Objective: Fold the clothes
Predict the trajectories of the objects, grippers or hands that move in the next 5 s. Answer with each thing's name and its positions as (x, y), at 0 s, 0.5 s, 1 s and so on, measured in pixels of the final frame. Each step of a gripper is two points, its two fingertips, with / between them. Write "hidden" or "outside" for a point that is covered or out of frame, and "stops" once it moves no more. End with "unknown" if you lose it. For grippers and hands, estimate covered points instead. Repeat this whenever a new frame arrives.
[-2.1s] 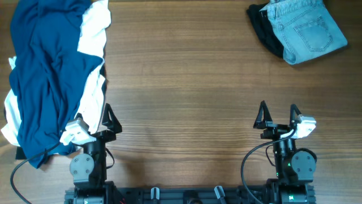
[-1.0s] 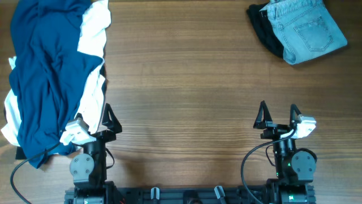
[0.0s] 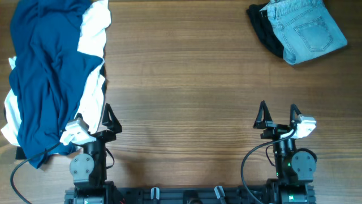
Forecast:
blue shirt: (50, 74) (50, 74) (50, 74) (50, 74) (50, 74) (50, 74) (50, 74) (50, 74) (50, 74) (50, 74) (59, 72)
robot's left gripper: (81, 113)/(107, 104) (83, 112)/(109, 104) (78, 109)/(107, 101) (72, 84)/(103, 75) (80, 71)/(107, 61) (76, 76)/(100, 67) (83, 74)/(100, 68) (85, 72)/(96, 66) (88, 71)/(94, 66) (85, 65)/(85, 64) (88, 64)/(88, 64)
robot's right gripper: (264, 102)/(291, 104) (269, 99)/(298, 102) (267, 83)/(300, 83) (251, 30)/(281, 25) (245, 20)/(272, 16) (244, 24)/(266, 21) (248, 27)/(261, 26) (248, 27)/(261, 26) (247, 29)/(259, 28) (247, 28)/(259, 26) (247, 24)/(258, 22)

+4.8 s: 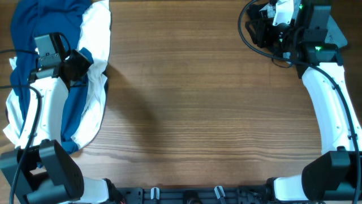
blue shirt: (50, 74) (73, 69) (133, 71) (138, 72) (141, 73) (141, 73) (141, 72) (138, 66) (136, 62) stops
robot's left gripper: (83, 65)/(83, 65) (141, 44)/(142, 44) (242, 57)/(242, 57) (209, 50)/(232, 49) (80, 60)/(102, 42) (72, 70)/(97, 53) (70, 75)/(95, 58) (70, 75)/(95, 59) (69, 78)/(94, 61) (56, 84)/(80, 65) (56, 85)/(80, 65)
robot's right gripper: (247, 24)/(258, 23) (252, 16)/(263, 14) (298, 13)/(309, 16) (299, 15)/(320, 22) (230, 56)/(255, 56) (229, 71)/(246, 72) (236, 70)/(240, 70) (260, 1)/(260, 1) (229, 17)/(251, 16) (194, 82)/(212, 79) (190, 100)/(204, 96)

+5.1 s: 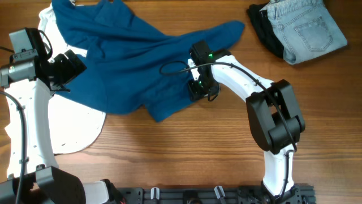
blue shirt: (136, 62) (154, 62) (188, 62) (186, 62) (186, 62) (186, 62) (186, 63) (189, 61) (194, 57) (205, 59) (216, 61)
robot's left gripper: (56, 85)/(80, 65) (57, 87)/(81, 68) (68, 87)/(91, 68) (70, 74)/(95, 57) (38, 83)/(59, 62) (48, 82)/(67, 62) (59, 81)/(79, 62) (60, 82)/(80, 62) (69, 86)/(90, 68) (121, 77)/(143, 67) (128, 89)/(143, 80)
robot's right gripper: (192, 99)/(201, 96) (228, 93)/(228, 93) (284, 69)/(285, 69) (274, 43)/(299, 53) (168, 86)/(191, 74) (161, 122)/(175, 103) (173, 113)/(176, 109) (207, 111)/(207, 111) (259, 94)/(259, 94) (292, 89)/(292, 89) (294, 85)/(294, 85)

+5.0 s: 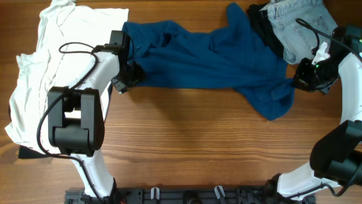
blue shirt: (216, 61) (215, 61) (206, 66) (212, 77) (212, 79) (213, 81) (213, 83) (214, 84) (214, 84) (214, 85) (211, 87)
robot's left gripper: (128, 89)/(143, 80) (123, 87)/(132, 81) (103, 96)/(103, 96) (69, 86)/(69, 85) (70, 88)/(70, 87) (89, 71)/(89, 71) (106, 74)/(106, 74) (107, 79)/(108, 79) (111, 90)/(111, 90) (122, 104)/(122, 104) (142, 120)/(143, 120)
robot's right gripper: (294, 85)/(294, 85) (290, 82)/(290, 82) (289, 85)/(289, 86) (298, 96)/(298, 96) (298, 99)/(298, 99) (293, 87)/(293, 87) (270, 83)/(270, 83) (267, 79)/(271, 81) (269, 66)/(278, 69) (260, 51)/(272, 53) (256, 50)/(268, 52)

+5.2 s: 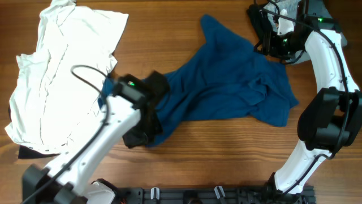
blue shirt: (210, 87) (211, 89) (212, 90) (210, 89) (209, 89) (208, 87) (201, 79) (199, 78) (199, 78) (199, 78) (208, 56)
robot's left gripper: (145, 143)/(145, 143) (129, 134)/(129, 134) (118, 125)/(127, 118) (106, 83)/(130, 74) (107, 83)/(123, 78) (111, 89)/(111, 89) (98, 54)/(98, 54) (98, 51)/(98, 51) (98, 52)/(98, 52) (97, 50)/(98, 50) (91, 42)/(91, 42)
robot's right gripper: (255, 49)/(267, 52) (255, 49)/(267, 52) (255, 49)/(267, 52) (255, 49)/(267, 52) (255, 49)/(267, 51) (255, 49)/(267, 51) (246, 28)/(259, 28) (221, 30)/(235, 29) (222, 32)/(236, 32) (225, 37)/(225, 37) outside

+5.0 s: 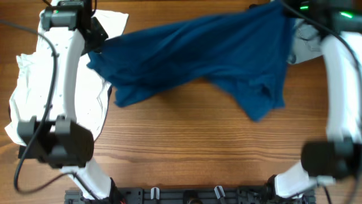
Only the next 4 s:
blue shirt: (208, 56) (195, 55) (196, 127) (200, 99) (200, 79) stops
robot's left gripper: (91, 42)/(91, 42) (34, 18)/(34, 18) outside (57, 30)/(57, 30) (99, 13)/(99, 13) (98, 26)/(124, 17) (105, 49)/(123, 42) (108, 51)/(124, 45) (113, 51)/(123, 47)
robot's right gripper: outside outside outside outside (263, 11)/(263, 11) (255, 13)/(256, 13) stops

